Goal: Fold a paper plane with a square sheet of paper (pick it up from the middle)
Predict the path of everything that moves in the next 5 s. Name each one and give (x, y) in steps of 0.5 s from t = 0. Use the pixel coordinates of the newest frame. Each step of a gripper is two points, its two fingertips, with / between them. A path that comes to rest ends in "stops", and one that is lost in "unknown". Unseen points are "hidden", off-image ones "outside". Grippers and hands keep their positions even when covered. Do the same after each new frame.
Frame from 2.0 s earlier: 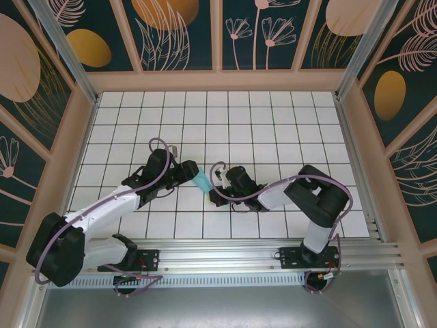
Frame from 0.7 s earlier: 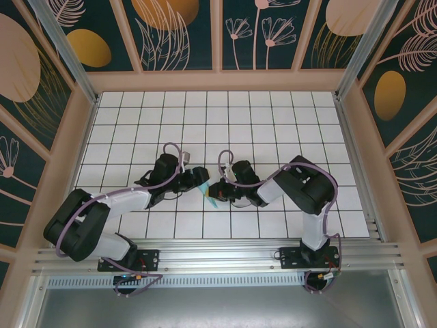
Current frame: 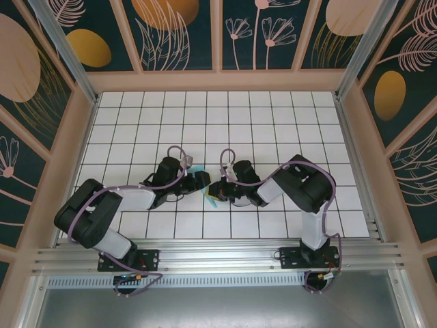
robot's left gripper: (202, 183)/(211, 179) (202, 183)/(212, 179) (202, 176)/(211, 173) (204, 181)/(213, 177) (204, 181)/(214, 177) (204, 180)/(214, 176) (204, 179)/(214, 175) (203, 179)/(213, 175) (203, 179)/(213, 175) (203, 177)/(214, 173) (208, 176)/(218, 173)

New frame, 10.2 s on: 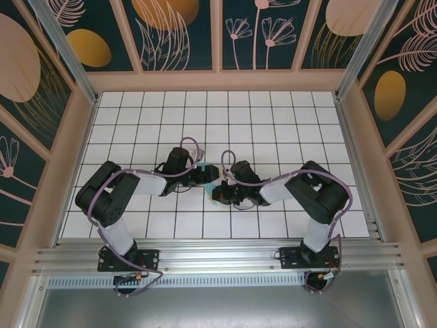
robot's left gripper: (210, 178)/(220, 175) (210, 177)/(220, 174) (209, 177)/(219, 174) (210, 177)/(219, 174) (210, 177)/(220, 174) (210, 177)/(220, 174) (211, 177)/(220, 174) (211, 177)/(219, 174) (211, 177)/(219, 174) (210, 176)/(220, 174) (204, 171)/(213, 168)

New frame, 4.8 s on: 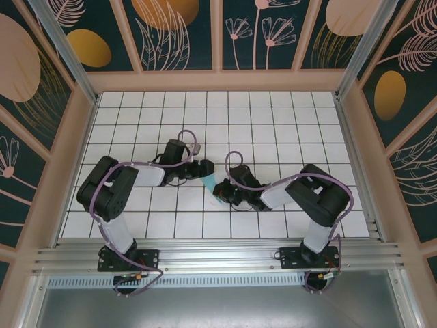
robot's left gripper: (205, 171)/(214, 169) (199, 165)/(208, 162) (188, 153)/(198, 149) (200, 167)/(201, 167) (203, 176)/(204, 175) (203, 176)/(204, 176) (203, 176)/(204, 176) (201, 174)/(206, 171) (189, 171)/(204, 166) (190, 178)/(198, 175) (188, 185)/(192, 183)
robot's right gripper: (215, 193)/(215, 193) (214, 193)/(214, 193) (213, 193)/(213, 193) (212, 192)/(212, 193) (212, 193)/(213, 193) (207, 192)/(208, 192) (215, 201)/(216, 201) (227, 184)/(229, 184) (239, 169)/(250, 172) (220, 180)/(230, 182) (205, 183)/(214, 184)

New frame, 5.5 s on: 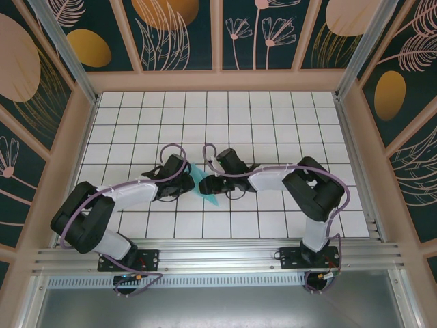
light blue paper plane: (201, 182) (201, 181) (215, 177) (229, 173) (228, 172) stops
robot's left gripper: (187, 185)/(191, 184) (186, 183)/(191, 181) (177, 174)/(185, 171) (176, 176)/(183, 172) (176, 177)/(184, 174) (177, 177)/(184, 174) (175, 176)/(183, 173) (160, 169)/(178, 163) (129, 163)/(153, 152) (112, 162)/(135, 150) (111, 157)/(134, 149)
robot's right gripper: (200, 190)/(207, 189) (203, 189)/(204, 189) (228, 175)/(228, 175) (229, 178)/(232, 178) (226, 178)/(231, 178) (225, 177)/(232, 177) (227, 157)/(238, 158) (284, 146)/(303, 155) (305, 157)/(326, 167) (300, 153)/(322, 159) (296, 151)/(316, 154)

